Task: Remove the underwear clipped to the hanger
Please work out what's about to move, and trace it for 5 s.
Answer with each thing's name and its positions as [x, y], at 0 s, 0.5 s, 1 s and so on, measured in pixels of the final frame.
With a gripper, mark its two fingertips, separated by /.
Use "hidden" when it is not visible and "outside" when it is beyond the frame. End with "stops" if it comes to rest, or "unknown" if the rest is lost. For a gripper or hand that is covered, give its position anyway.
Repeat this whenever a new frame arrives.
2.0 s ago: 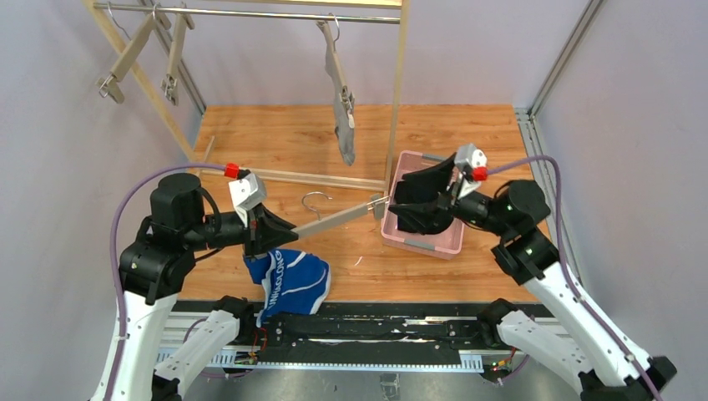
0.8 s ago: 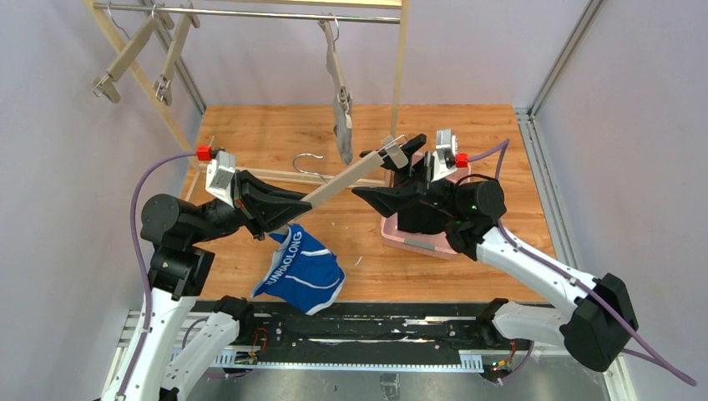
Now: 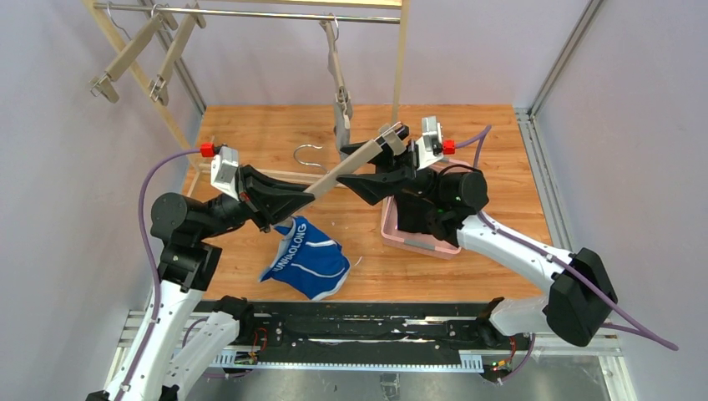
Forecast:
blue underwear with white lettering: [309, 259] [310, 253] [314, 253] [314, 251] [315, 244] [319, 243] [325, 256] [329, 266] stops
wooden clip hanger: [336, 176] [336, 172] [335, 167] [333, 161] [334, 158] [338, 156] stops
robot's left gripper: [314, 192]/[314, 193] [313, 187]/[313, 187] [314, 186]/[314, 187] [312, 183]/[312, 183] [306, 173]/[311, 187] [287, 174]/[303, 196] [300, 193]/[303, 198] [299, 187]/[305, 199] [303, 178]/[309, 191] [307, 179]/[311, 187] [313, 185]/[313, 187]
robot's right gripper: [338, 175]/[340, 148] [330, 162]/[329, 144] [330, 166]/[331, 142] [326, 160]/[326, 150] [324, 157]/[324, 154] [332, 157]/[332, 154] stops

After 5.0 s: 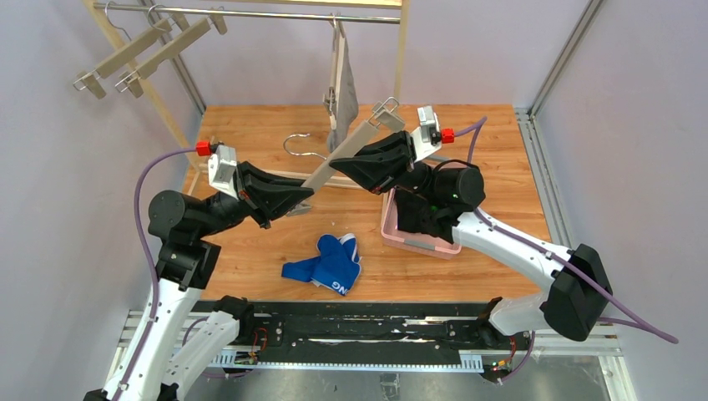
blue underwear with white lettering: [329, 266] [329, 266] [329, 266] [329, 266] [327, 268] [324, 269] [341, 236] [392, 184] [427, 182] [424, 194] [424, 198]
wooden clip hanger: [341, 155] [339, 153] [323, 157] [250, 155] [231, 163] [231, 149] [242, 104] [244, 73] [236, 57] [233, 50] [232, 48]
robot's left gripper: [313, 186]/[313, 187] [312, 187]/[312, 188] [300, 192]/[300, 193] [243, 198]/[243, 199] [205, 212]/[206, 212] [232, 177]/[233, 177] [230, 114]/[231, 114] [239, 98]/[240, 98] [229, 77]/[230, 77] [223, 65]/[224, 65] [230, 64]/[231, 64]
robot's right gripper: [331, 158]/[331, 155] [328, 168]/[329, 142] [315, 190]/[318, 165] [326, 241]/[335, 216] [332, 275]/[340, 249] [333, 272]/[334, 270] [348, 245]/[349, 244] [421, 172]/[423, 172] [437, 183]/[439, 182] [431, 193]/[432, 192] [430, 199]/[431, 199]

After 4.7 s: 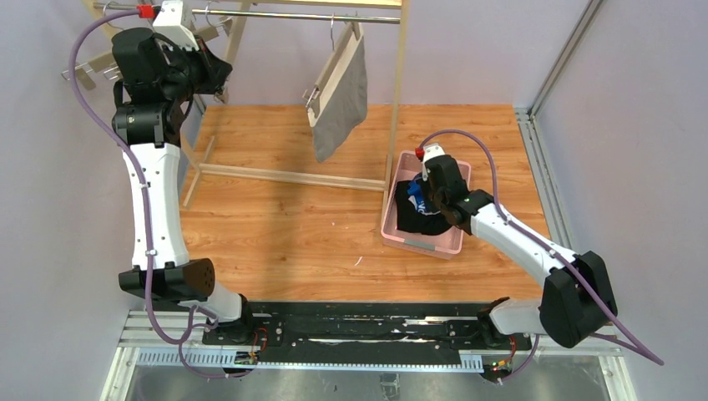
grey underwear with cream waistband: [340, 96] [339, 95] [338, 95] [338, 95] [337, 94] [338, 94] [338, 94] [338, 94] [350, 86] [348, 76] [347, 82]
robot's left gripper: [228, 65]/[229, 65] [231, 65]/[232, 65] [217, 75]/[235, 75] [183, 72]/[206, 72] [200, 58]/[218, 61] [271, 55]/[288, 60] [286, 56]/[305, 64] [301, 58]/[320, 68] [322, 64]/[327, 68] [326, 66]/[328, 68] [316, 64]/[319, 66]
robot's right gripper: [430, 196]/[431, 196] [432, 202]/[433, 201] [426, 209]/[441, 205] [424, 203]/[447, 196] [434, 181]/[461, 174] [410, 167]/[442, 156] [429, 180]/[461, 171] [420, 195]/[450, 183] [419, 197]/[449, 185] [420, 199]/[450, 187] [420, 205]/[450, 192]

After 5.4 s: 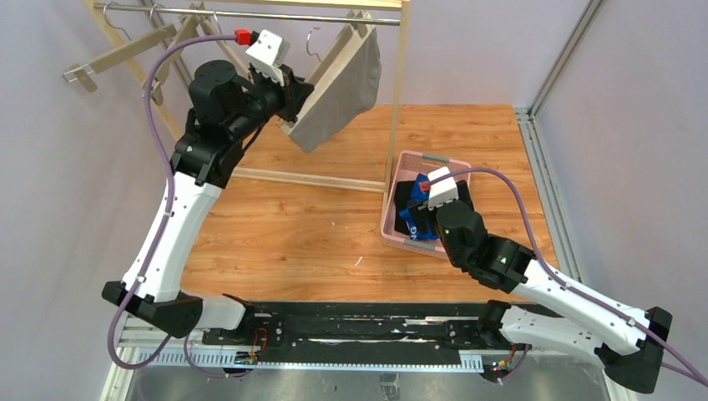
grey underwear with cream waistband: [335, 91] [331, 144] [330, 189] [333, 220] [337, 239] [337, 238] [300, 261] [297, 273] [306, 275] [328, 253] [320, 244]
wooden clip hanger: [324, 69] [319, 125] [321, 170] [325, 205] [328, 212] [329, 213] [327, 215] [326, 212] [326, 199] [337, 175] [338, 168]
robot's left gripper: [310, 83]/[313, 84] [304, 145]/[306, 146] [301, 204]/[303, 206] [305, 218]/[306, 220] [307, 225]/[308, 228] [307, 226]/[308, 228] [306, 227]/[307, 229] [306, 222]/[307, 224] [304, 212]/[305, 214] [317, 193]/[318, 195] [321, 188]/[322, 191]
robot's right gripper: [419, 204]/[449, 192] [425, 193]/[460, 181] [393, 185]/[413, 164] [393, 193]/[390, 160] [389, 187]/[385, 161] [376, 200]/[370, 177] [370, 193]/[369, 191] [372, 188]/[377, 167] [392, 183]/[408, 164] [371, 188]/[381, 167] [351, 175]/[356, 150]

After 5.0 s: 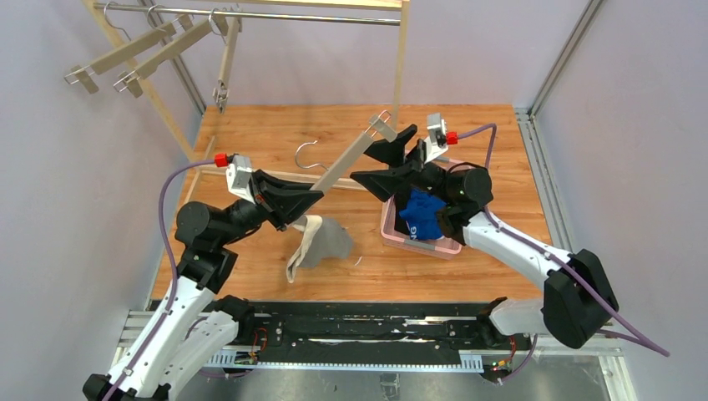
grey underwear with cream waistband: [320, 244] [334, 250] [338, 244] [341, 236] [346, 244] [348, 261] stops
wooden clip hanger: [338, 167] [338, 163] [338, 163] [340, 164] [345, 164] [346, 164] [344, 164] [341, 163] [304, 155] [272, 147] [286, 136]
robot's left gripper: [321, 189]/[322, 191] [323, 186]/[324, 188] [323, 180]/[324, 182] [314, 178]/[323, 197] [316, 194]/[321, 203] [314, 187]/[324, 207] [321, 184]/[326, 195] [327, 195]/[327, 196] [306, 192]/[306, 193] [261, 178]/[262, 178] [274, 160]/[275, 160]
robot's right gripper: [351, 173]/[356, 147] [342, 161]/[343, 139] [339, 149]/[338, 146] [341, 155]/[341, 153] [348, 156]/[348, 154] [346, 157]/[347, 154] [341, 161]/[342, 158] [340, 158]/[340, 155] [333, 178]/[339, 155] [344, 226]/[359, 203] [353, 267]/[365, 244]

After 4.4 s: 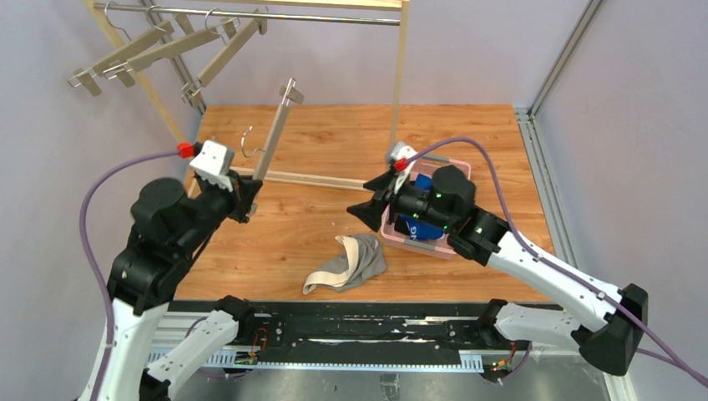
grey underwear with cream waistband: [348, 265] [348, 265] [346, 274] [341, 289] [395, 211] [434, 177] [430, 186] [427, 194] [426, 196] [431, 198] [435, 198]
wooden clip hanger: [270, 148] [284, 137] [290, 119] [291, 95] [280, 71] [279, 57] [278, 53] [280, 49] [282, 52] stops
robot's left gripper: [261, 179]/[262, 179] [273, 166]/[274, 167] [288, 143]/[288, 143] [282, 117]/[283, 117] [268, 99]/[269, 99] [274, 80]/[275, 80] [273, 72]/[274, 72] [277, 69]/[277, 70] [276, 74]/[286, 76] [249, 72]/[261, 75] [232, 132]/[239, 133]
robot's right gripper: [347, 208]/[362, 186] [353, 263]/[366, 240] [343, 281]/[353, 264] [346, 278]/[347, 277] [401, 195]/[402, 194] [461, 169]/[462, 168] [454, 178]/[455, 177] [450, 185]/[451, 185] [440, 193]/[459, 188] [432, 182]/[457, 175] [455, 169]/[486, 165]

